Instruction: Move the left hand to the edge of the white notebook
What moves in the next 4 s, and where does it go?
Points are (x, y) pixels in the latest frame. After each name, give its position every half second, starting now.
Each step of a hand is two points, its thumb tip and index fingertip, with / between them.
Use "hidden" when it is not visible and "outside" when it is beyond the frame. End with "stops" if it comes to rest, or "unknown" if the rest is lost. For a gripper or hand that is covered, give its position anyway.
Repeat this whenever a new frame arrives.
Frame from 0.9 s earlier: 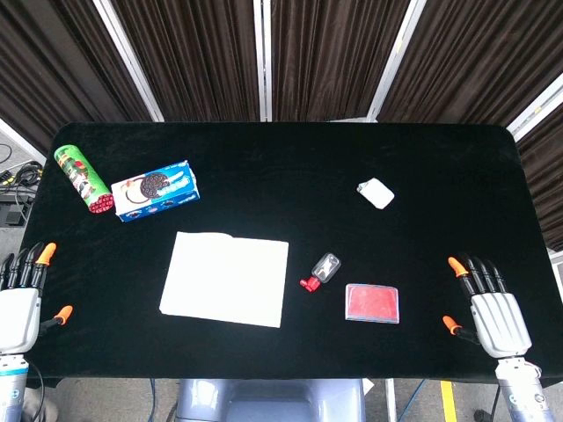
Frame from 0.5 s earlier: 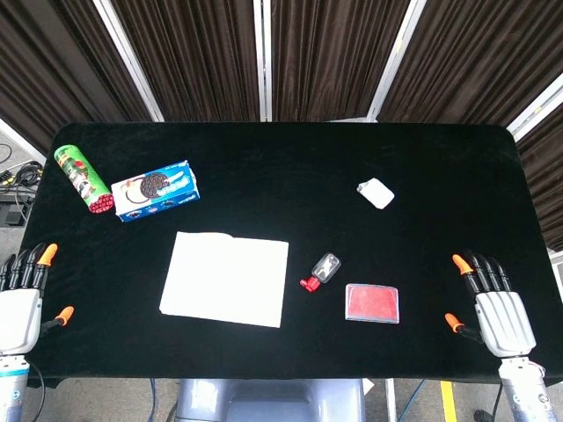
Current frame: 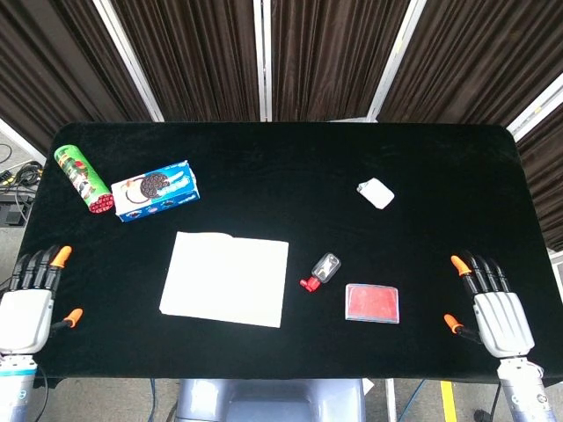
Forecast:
white notebook: (225, 278) (225, 278) (225, 278) (225, 277) (225, 276) (230, 274) (248, 278) (253, 281) (253, 281)
left robot hand: (80, 309)/(69, 247) (131, 325)/(142, 268) (162, 320)/(177, 273) (177, 316)/(194, 273) (181, 312)/(198, 271) (188, 300)/(206, 262) (212, 284)/(230, 246) (191, 284)/(207, 241) (119, 299)/(119, 244)

